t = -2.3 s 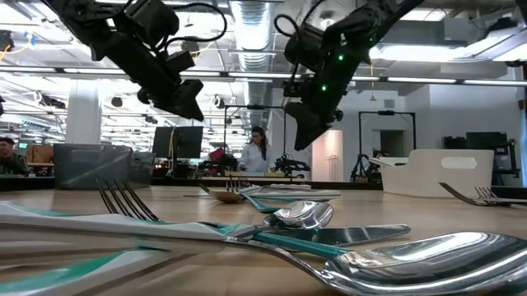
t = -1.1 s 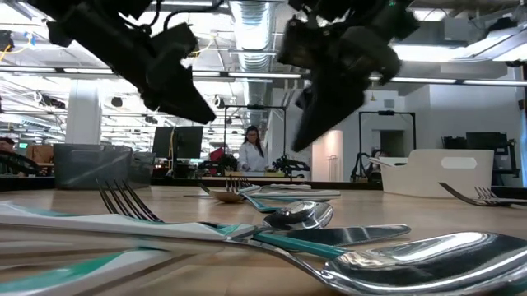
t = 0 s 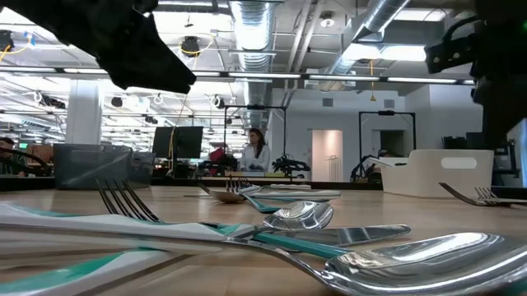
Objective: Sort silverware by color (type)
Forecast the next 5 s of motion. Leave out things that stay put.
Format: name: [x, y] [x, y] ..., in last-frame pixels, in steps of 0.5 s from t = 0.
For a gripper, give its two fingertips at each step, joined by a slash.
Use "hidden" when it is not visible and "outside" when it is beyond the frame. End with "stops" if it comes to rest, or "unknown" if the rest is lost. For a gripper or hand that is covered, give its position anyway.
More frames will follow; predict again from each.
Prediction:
teal-handled fork: [520, 201] [520, 201] [519, 199] [512, 200] [511, 201] [510, 202] [510, 203] [509, 205] [504, 205] [497, 204] [479, 189]
teal-handled fork: [497, 200] [497, 200] [500, 195] [484, 197] [478, 199] [476, 199] [474, 199] [472, 199] [472, 199] [470, 199] [463, 198]
robot's left gripper: [190, 90]/[195, 82] [188, 97]/[193, 92] [188, 97]/[194, 92] [187, 99]/[193, 96] [195, 110]/[204, 110] [196, 111]/[205, 111] [196, 111]/[206, 110] [193, 114]/[202, 113] [190, 116]/[199, 116] [185, 118]/[194, 120] [183, 120]/[192, 121]
robot's right gripper: [486, 139]/[487, 132] [495, 185]/[504, 184] [476, 196]/[488, 194] [468, 192]/[475, 191] [470, 189]/[476, 189] [456, 203]/[471, 205] [454, 163]/[463, 166] outside [516, 204]/outside [489, 215]/[505, 214] [480, 200]/[481, 200]

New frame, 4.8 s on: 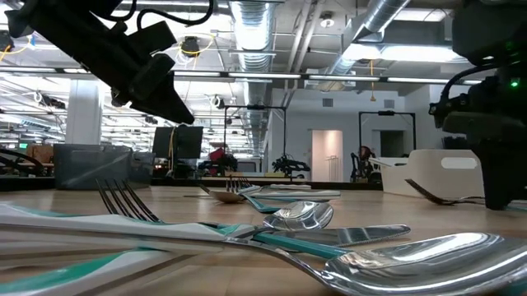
teal-handled fork: [490, 203] [464, 175] [458, 190] [451, 204] [451, 204] [428, 163] [377, 89] [314, 79] [279, 70] [252, 61] hidden
teal-handled fork: [469, 198] [456, 198] stops
robot's left gripper: [183, 120]/[192, 122] [183, 120]/[193, 120] [202, 101]/[213, 95] [202, 102]/[213, 95] [201, 101]/[213, 95] [203, 102]/[215, 96] [217, 87]/[227, 77] [239, 29]/[246, 12] [241, 26]/[247, 9] [236, 28]/[236, 28] [67, 39]/[67, 39]
robot's right gripper: [495, 216]/[497, 215] [450, 154]/[450, 155] [390, 93]/[390, 94] [413, 183]/[415, 182] [432, 216]/[432, 215] [399, 151]/[399, 151] [353, 72]/[354, 72] [296, 58]/[296, 58] [254, 44]/[254, 44] [244, 46]/[249, 47] [262, 52]/[269, 55]

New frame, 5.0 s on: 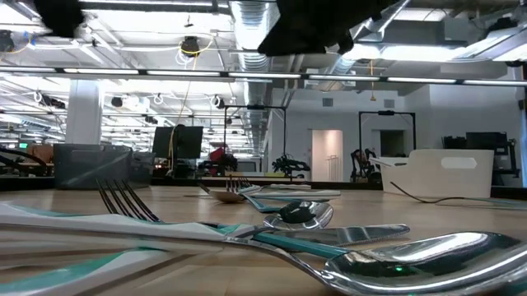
robot's left gripper: [67, 39]/[67, 39] outside outside [64, 77]/[63, 61] [143, 77]/[145, 67] [193, 83]/[195, 76] [255, 109]/[255, 102] [260, 123]/[261, 122] [246, 127]/[249, 126] [235, 145]/[238, 142] [239, 141]/[243, 140]
robot's right gripper: [262, 52]/[269, 55] [265, 74]/[271, 77] [271, 75]/[278, 77] [325, 85]/[328, 85] [360, 135]/[364, 133] [376, 144]/[380, 145] [371, 108]/[372, 112] [369, 117]/[373, 118] [365, 125]/[375, 126] [405, 136]/[408, 139] [490, 143]/[486, 143]

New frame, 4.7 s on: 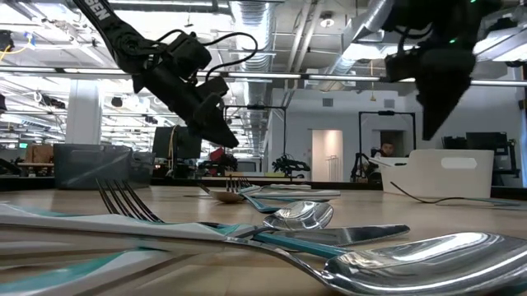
white-handled utensil: [282, 187] [282, 187] [282, 187] [282, 187] [282, 187] [282, 187] [282, 187] [284, 182] [315, 162] [386, 132] hidden
robot's left gripper: [233, 147]/[237, 146] [240, 139]/[244, 138] [227, 152]/[232, 151] [241, 134]/[247, 132] [239, 139]/[244, 137] [235, 142]/[241, 142] [235, 142]/[241, 143] [236, 141]/[242, 141] [218, 155]/[224, 157] [226, 148]/[232, 150] [233, 142]/[240, 142]
robot's right gripper: [430, 137]/[429, 139] [493, 157]/[491, 157] [424, 148]/[425, 150] [352, 116]/[357, 117] [309, 153]/[313, 153] [301, 173]/[307, 171] [305, 188]/[311, 187] [302, 187]/[304, 187] [326, 145]/[328, 146] [421, 139]/[424, 139] [439, 138]/[455, 137]

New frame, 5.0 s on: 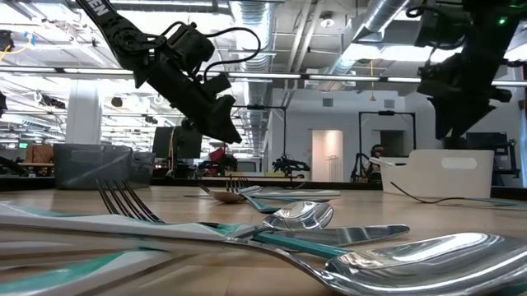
utensil with white and teal marbled handle: [506, 207] [506, 207] [506, 207] [506, 207] [508, 207] [510, 206] [512, 206] [474, 176] [351, 83] [309, 82] [297, 75]
robot's left gripper: [233, 142]/[240, 142] [251, 134]/[255, 132] [245, 137]/[252, 135] [252, 133]/[256, 131] [258, 126]/[261, 123] [261, 121]/[264, 117] [261, 120]/[265, 117] [265, 113]/[269, 107] [289, 64]/[294, 52] [298, 50]/[304, 39] [298, 49]/[298, 48]
robot's right gripper: [439, 138]/[455, 137] [376, 123]/[388, 132] [357, 126]/[370, 134] [388, 150]/[396, 156] [440, 157]/[439, 166] outside outside [485, 167]/[486, 168] [343, 75]/[345, 77] [293, 67]/[295, 67] [291, 60]/[294, 60]

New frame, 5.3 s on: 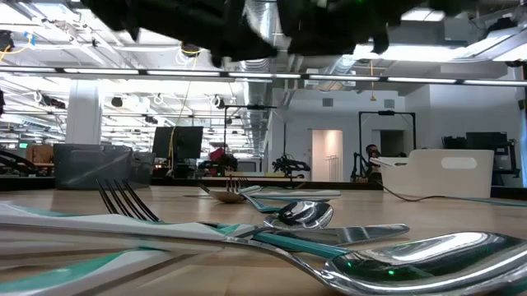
utensil with white and teal marbled handle: [292, 72] [144, 130] [132, 164] [125, 164] stops
robot's left gripper: [279, 52]/[279, 52] [161, 106]/[161, 106] [135, 135]/[143, 136] [187, 96]/[193, 90] [208, 76]/[212, 67] [202, 89]/[207, 82] [203, 117]/[208, 110] [193, 111]/[198, 103] [191, 128]/[199, 119] [192, 117]/[201, 111] [185, 106]/[196, 100]
robot's right gripper: [291, 51]/[302, 53] [286, 46]/[309, 55] [303, 109]/[321, 114] [378, 159]/[393, 155] [442, 175]/[450, 161] [329, 104]/[338, 114] [295, 146]/[308, 150] [357, 108]/[355, 116] [353, 127]/[340, 130] [325, 150]/[320, 152] [280, 167]/[287, 161]

